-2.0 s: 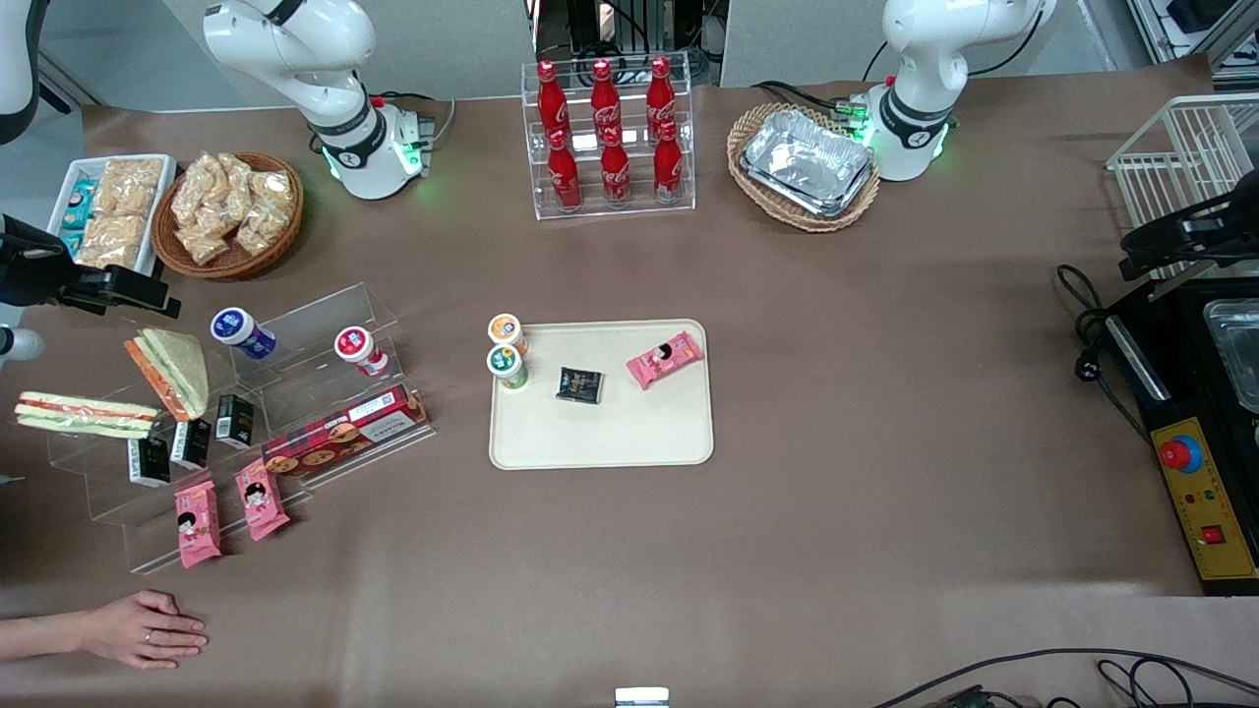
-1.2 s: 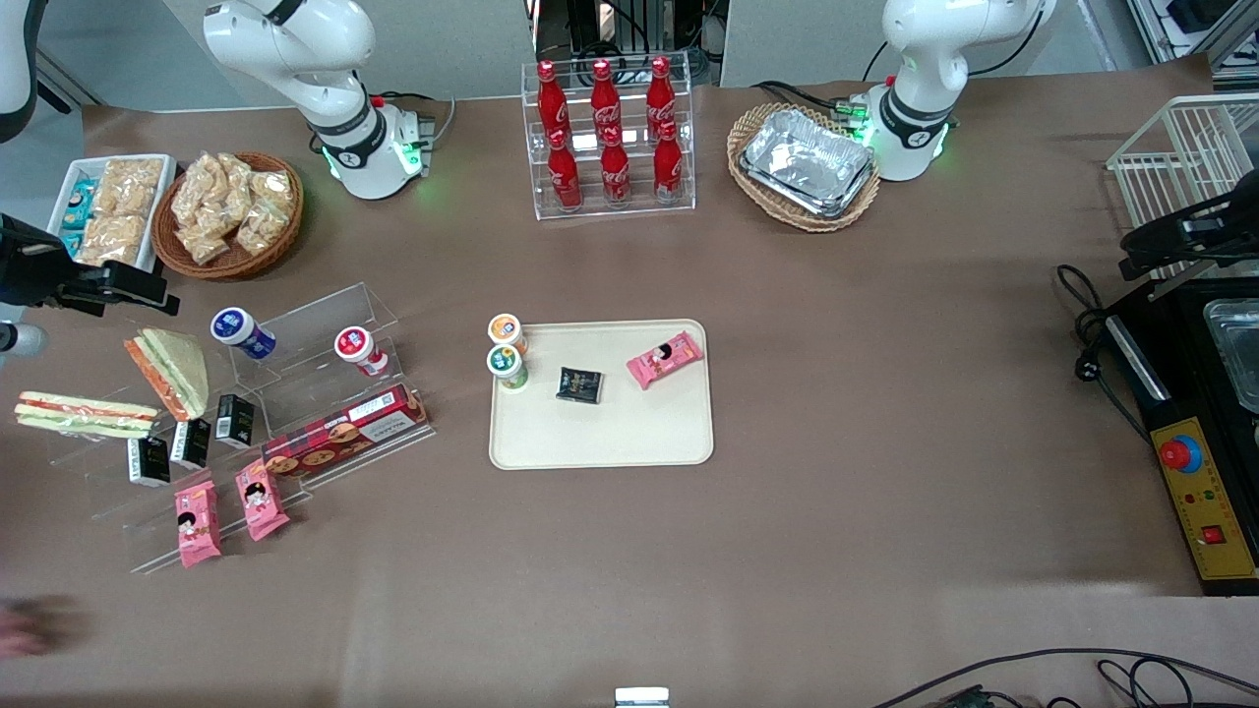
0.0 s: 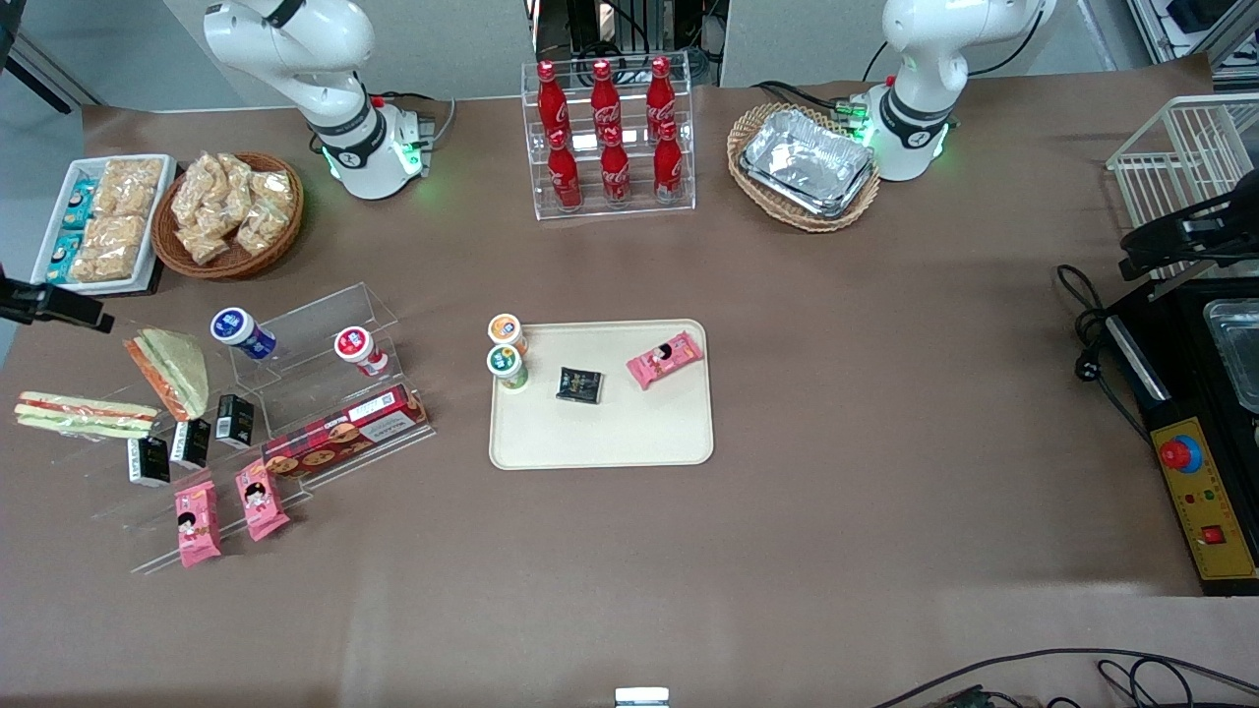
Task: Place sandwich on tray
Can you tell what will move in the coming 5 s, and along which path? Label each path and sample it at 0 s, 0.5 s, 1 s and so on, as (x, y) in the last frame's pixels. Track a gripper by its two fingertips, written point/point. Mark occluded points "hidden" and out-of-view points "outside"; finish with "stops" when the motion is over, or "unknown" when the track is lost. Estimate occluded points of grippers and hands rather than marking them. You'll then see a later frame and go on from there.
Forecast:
wrapped sandwich: (87, 415) (87, 415) (87, 415) (87, 415) (87, 416) (87, 420) (88, 424) (89, 431) (68, 432) (59, 418) (196, 398)
gripper: (37, 316)/(109, 325) (2, 325)/(61, 357) (11, 345)/(35, 402) outside (12, 383)/outside (35, 396)/outside (62, 399)/(26, 454) (65, 425)/(50, 450) (34, 444)/(27, 458) outside (164, 408)/(161, 422)

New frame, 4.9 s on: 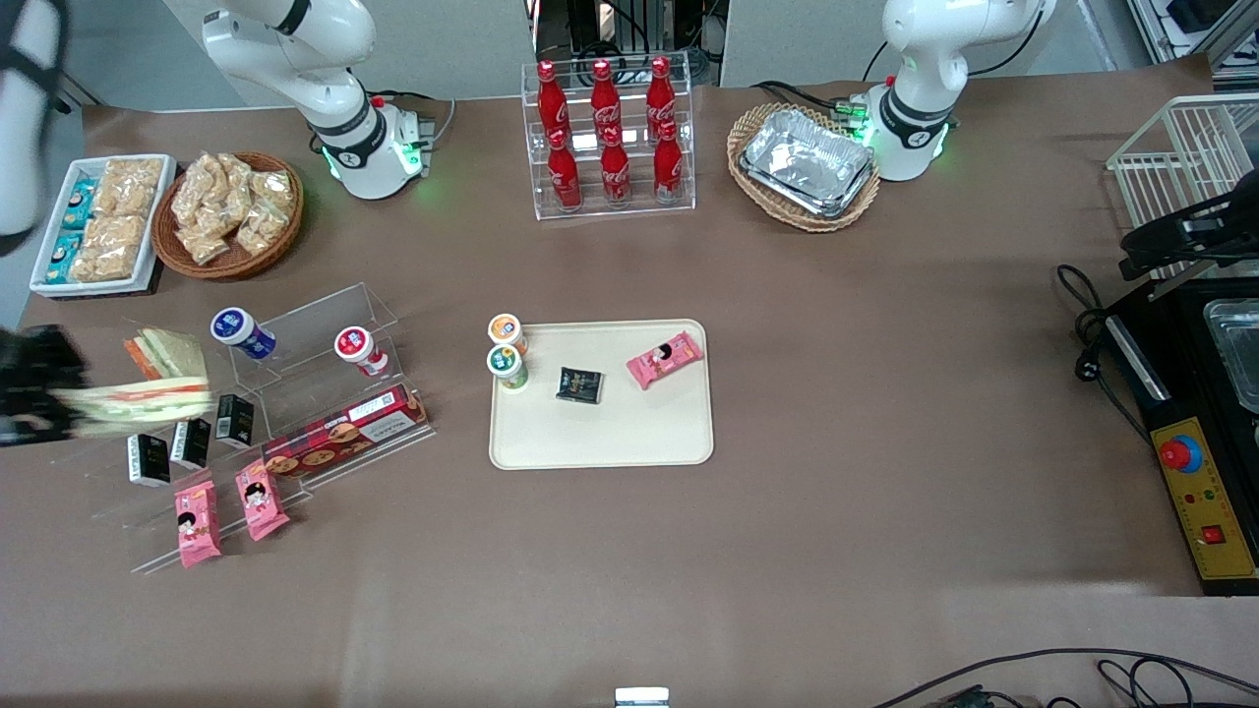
wrapped sandwich: (130, 403) (374, 385) (532, 390) (608, 401) (617, 411) (605, 423) (593, 432) stops
gripper: (100, 408)/(97, 423) (332, 392)/(330, 407) (506, 392)/(506, 405) (594, 405)/(596, 416) (608, 415)/(609, 425) (590, 427)/(591, 437) (586, 431)/(587, 441) (567, 430)/(569, 469) (566, 395)/(569, 449) (546, 379)/(543, 438) (513, 371)/(519, 431)

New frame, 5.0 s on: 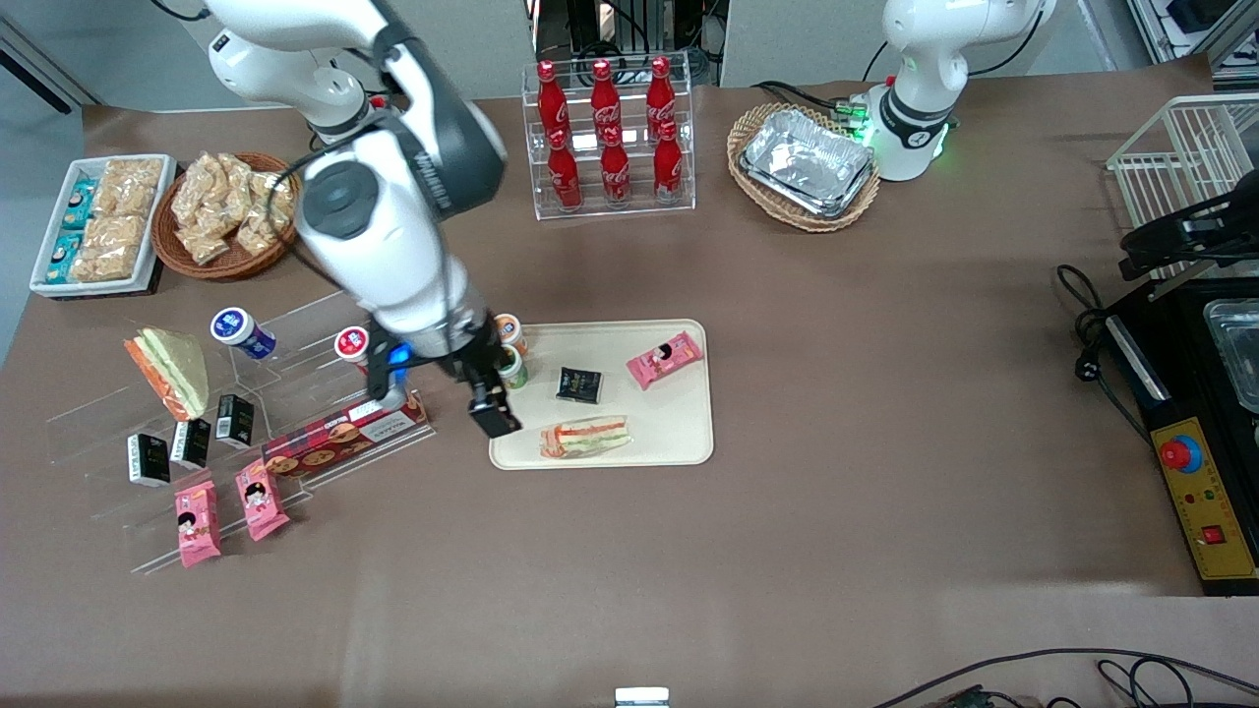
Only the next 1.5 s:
gripper: (512, 371)/(518, 431) (358, 374)/(393, 421) (183, 385)/(244, 403) (162, 367)/(234, 376)

